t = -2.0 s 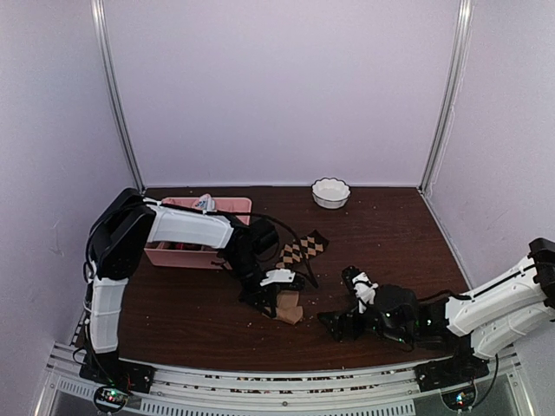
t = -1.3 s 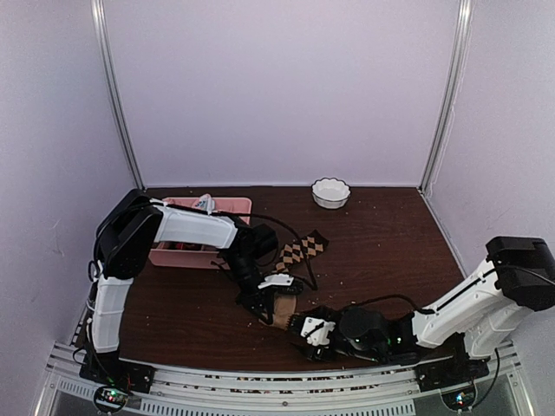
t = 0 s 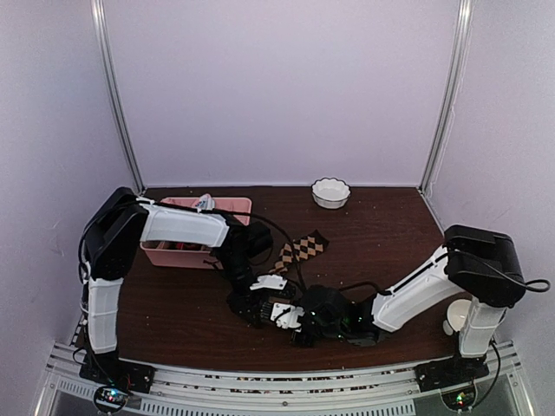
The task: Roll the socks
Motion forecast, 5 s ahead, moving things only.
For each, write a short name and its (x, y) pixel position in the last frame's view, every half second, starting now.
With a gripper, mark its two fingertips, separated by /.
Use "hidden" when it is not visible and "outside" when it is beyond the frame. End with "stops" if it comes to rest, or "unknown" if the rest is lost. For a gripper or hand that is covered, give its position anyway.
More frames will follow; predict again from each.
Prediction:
tan sock: (276, 312) (268, 315) (270, 315) (276, 315) (280, 313) (281, 312) (281, 312) (280, 311) (277, 314) (273, 317) (269, 322)
robot's left gripper: (264, 314)/(258, 326) (255, 290)/(250, 307) (264, 306)/(257, 322) (267, 310)/(263, 320) (279, 312)/(277, 315) (273, 317)/(272, 319) (274, 318)/(273, 320) (273, 319)/(272, 321) (271, 325)/(270, 327) (268, 322)/(264, 329) (260, 299)/(258, 309)
robot's right gripper: (277, 323)/(277, 321) (272, 326)/(273, 325) (274, 319)/(274, 319) (276, 319)/(276, 319) (282, 303)/(298, 305) (325, 300)/(351, 296) (319, 323)/(337, 303) (286, 334)/(293, 312) (281, 328)/(285, 314) (279, 327)/(280, 324) (277, 331)/(277, 330)

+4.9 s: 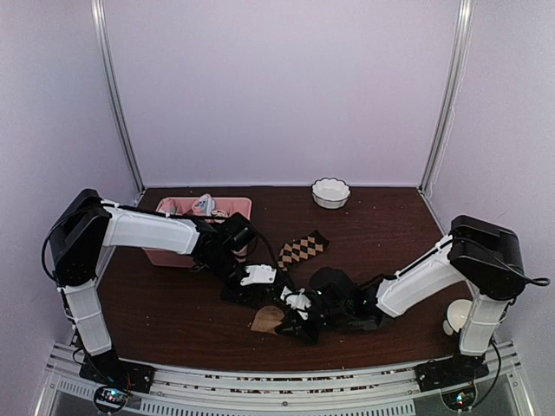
tan sock: (271, 321) (266, 324) (269, 316) (272, 314) (274, 314) (278, 314) (283, 314) (286, 314) (290, 312) (291, 313) (288, 322)
robot's left gripper: (260, 299)/(257, 308) (251, 291)/(250, 301) (256, 310)/(252, 320) (263, 310)/(259, 321) (265, 309)/(261, 319) (269, 306)/(265, 316) (273, 308)/(272, 311) (280, 308)/(277, 315) (283, 310)/(281, 314) (282, 311)/(280, 315) (281, 321)/(278, 324)
robot's right gripper: (278, 329)/(279, 327) (270, 336)/(270, 335) (275, 320)/(276, 320) (277, 319)/(278, 319) (280, 319)/(281, 318) (282, 319)/(283, 319) (285, 320)/(287, 319) (290, 320)/(294, 318) (312, 322)/(317, 318) (330, 300)/(358, 283) (312, 331)/(325, 307)

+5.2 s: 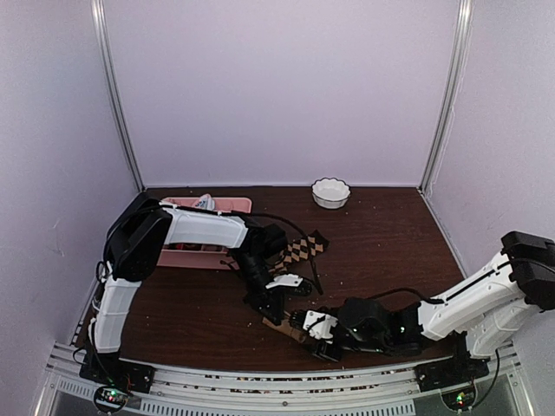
tan sock: (286, 326) (283, 325) (279, 325) (273, 319) (275, 318) (277, 316) (275, 296) (272, 271) (269, 272) (267, 281) (271, 297)
robot's left gripper: (279, 323)/(277, 326) (278, 325)/(276, 328) (274, 324)/(271, 328) (256, 284)/(249, 311) (260, 288)/(255, 306) (272, 306)/(267, 321) (272, 311)/(272, 313) (267, 269)/(267, 270) (262, 267)/(261, 268) (259, 280)/(258, 280) (265, 303)/(264, 304)
robot's right gripper: (297, 343)/(304, 320) (288, 341)/(290, 322) (284, 333)/(284, 329) (281, 331)/(283, 327) (283, 326)/(285, 324) (284, 322)/(285, 321) (285, 319)/(287, 318) (311, 290)/(332, 278) (314, 262)/(330, 237) (304, 298)/(304, 254) (304, 304)/(293, 274)

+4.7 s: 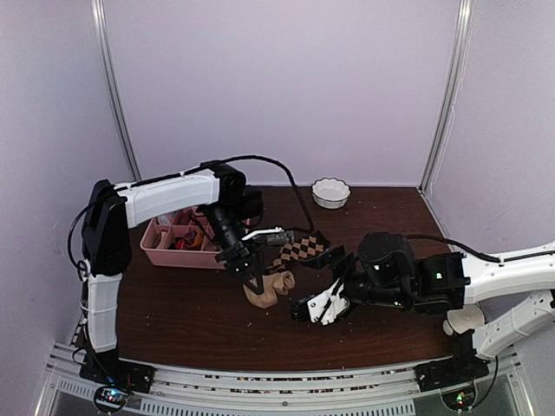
tan sock: (269, 287) (272, 302) (271, 304) (270, 306) (270, 308) (265, 304) (259, 291) (259, 282) (261, 274) (263, 265) (262, 257)
robot's left gripper: (262, 292)/(261, 293) (265, 305)/(264, 306) (266, 308)/(265, 308) (265, 309)/(265, 310) (264, 310)/(264, 311) (271, 298)/(264, 305) (265, 263)/(255, 281) (261, 274)/(251, 289) (265, 279)/(248, 300) (257, 221)/(248, 258) (225, 186)/(224, 217)
robot's right gripper: (307, 300)/(299, 263) (299, 311)/(287, 288) (286, 308)/(273, 293) (281, 302)/(276, 296) (286, 307)/(275, 296) (279, 306)/(277, 304) (275, 290)/(275, 287) (273, 286)/(273, 284) (272, 283)/(273, 280) (277, 274)/(278, 271) (277, 269)/(278, 266)

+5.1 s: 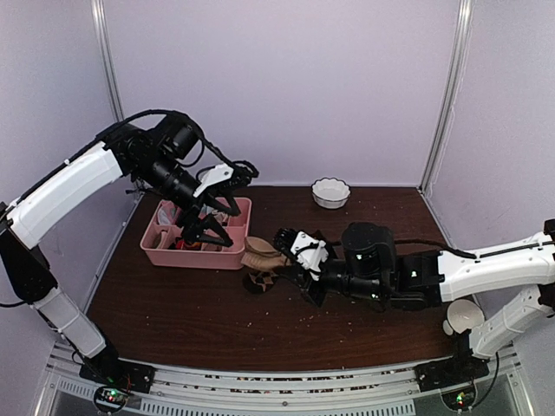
tan sock: (262, 255) (257, 250) (259, 245) (261, 240) (262, 240) (265, 241) (270, 234) (268, 233) (268, 234) (268, 234) (255, 244)
robot's left gripper: (239, 214)/(231, 243) (252, 234)/(245, 254) (255, 243)/(250, 258) (257, 237)/(256, 240) (255, 237)/(252, 251) (252, 232)/(250, 243) (253, 228)/(250, 236) (250, 218)/(251, 225) (252, 225)/(250, 237) (243, 207)/(237, 221) (241, 211)/(231, 218)
robot's right gripper: (275, 269)/(277, 266) (266, 262)/(267, 260) (259, 252)/(261, 250) (262, 246)/(263, 246) (260, 244)/(261, 243) (268, 241)/(269, 241) (272, 237)/(273, 235) (269, 241)/(270, 240) (264, 243)/(265, 241) (276, 246)/(277, 244) (258, 266)/(259, 263)

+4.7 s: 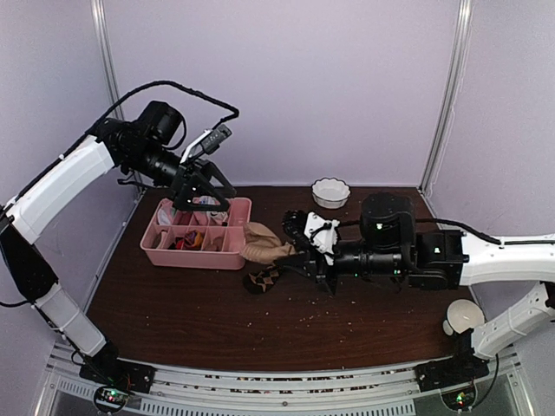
tan sock: (265, 244) (246, 245) (232, 242) (232, 242) (226, 245) (222, 238) (222, 233) (223, 230) (226, 226) (226, 205) (228, 190)
robot's left gripper: (236, 195)/(228, 208) (243, 227)/(233, 229) (245, 230)/(228, 234) (249, 209)/(226, 203) (245, 221)/(235, 223) (248, 237)/(231, 243) (247, 237)/(231, 245) (243, 232)/(231, 239) (237, 237)/(231, 242) (235, 229)/(234, 230) (221, 199)/(222, 200)
robot's right gripper: (276, 260)/(277, 257) (251, 260)/(252, 257) (249, 254)/(250, 251) (253, 251)/(254, 248) (246, 257)/(247, 254) (245, 253)/(246, 250) (247, 243)/(248, 240) (240, 245)/(242, 242) (236, 234)/(238, 232) (235, 240)/(251, 221) (283, 236)/(316, 212)

